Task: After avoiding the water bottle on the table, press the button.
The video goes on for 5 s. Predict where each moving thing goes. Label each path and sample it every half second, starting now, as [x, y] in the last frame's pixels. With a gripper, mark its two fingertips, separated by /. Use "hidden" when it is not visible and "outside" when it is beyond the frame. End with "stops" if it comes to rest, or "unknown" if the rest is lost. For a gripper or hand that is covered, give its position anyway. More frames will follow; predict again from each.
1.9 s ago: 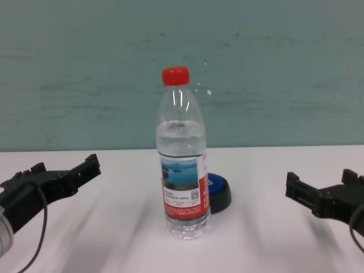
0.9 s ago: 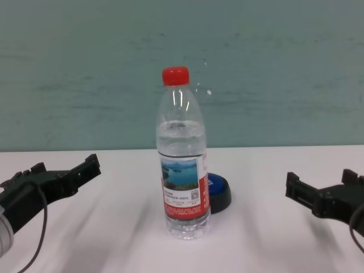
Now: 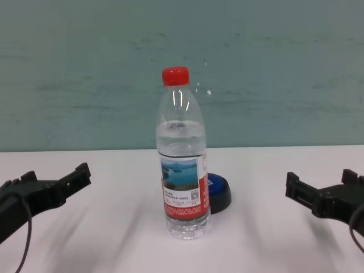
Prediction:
robot's left gripper: [23, 160]/[75, 165] [16, 159]/[70, 165] [12, 154]/[68, 161] [21, 151]/[78, 160] [39, 149]/[96, 160] [53, 146]/[109, 157] [63, 146]/[119, 156] [73, 147]/[129, 158] [80, 149]/[136, 160] [83, 152]/[139, 163] [87, 158]/[141, 169]

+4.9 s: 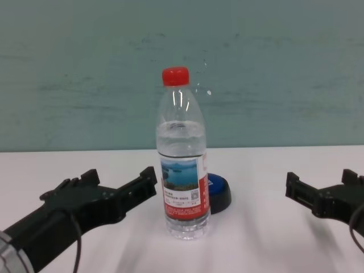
robot's left gripper: [86, 156]/[141, 168] [91, 161]/[145, 173] [95, 164]/[149, 176] [96, 165]/[149, 176] [95, 166]/[148, 177] [89, 163]/[143, 174] [70, 156]/[125, 166] [49, 149]/[103, 159] [43, 144]/[96, 153] [53, 137]/[103, 146] [64, 131]/[112, 140]

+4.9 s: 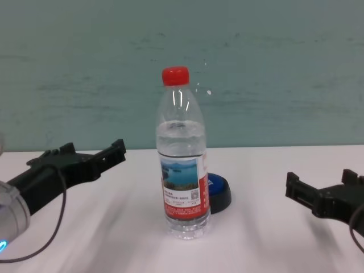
robot's left gripper: [62, 132]/[111, 141] [68, 128]/[115, 136] [72, 126]/[118, 134] [75, 124]/[120, 132] [80, 120]/[125, 129] [87, 118]/[132, 127] [94, 119]/[138, 129] [99, 121]/[142, 131] [101, 123]/[144, 132] [100, 123]/[143, 133] [96, 124]/[140, 133]

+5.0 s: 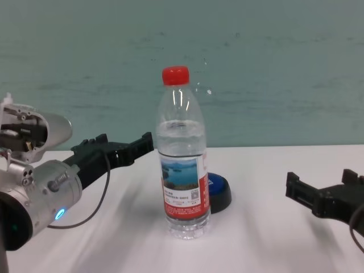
robot's left gripper: [96, 124]/[140, 133] [87, 123]/[131, 132] [77, 123]/[121, 131] [67, 124]/[111, 132] [45, 125]/[92, 132] [21, 129]/[71, 135] [9, 134]/[62, 140] [12, 140]/[67, 147] [23, 143]/[78, 152] [33, 146]/[88, 155] [34, 148]/[89, 156]

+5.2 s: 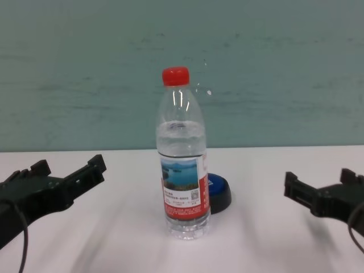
robot's right gripper: [288, 167]/[340, 165] [294, 160]/[345, 156] [297, 145]/[345, 140] [286, 131]/[330, 125] [264, 119]/[305, 112] [242, 119]/[281, 110] [223, 126]/[261, 118] [213, 139]/[249, 131] [207, 152]/[243, 145] [206, 161]/[241, 155] [209, 153]/[245, 146]

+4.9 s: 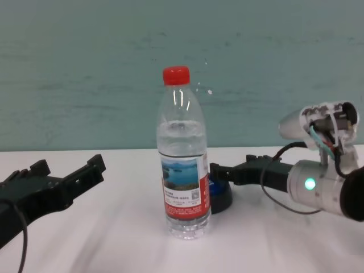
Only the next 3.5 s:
robot's right gripper: [208, 156]/[244, 149] [214, 138]/[251, 130] [229, 124]/[270, 116] [245, 116]/[290, 107] [249, 127]/[299, 117] [243, 147]/[295, 135] [234, 158]/[287, 145] [233, 160]/[287, 147]

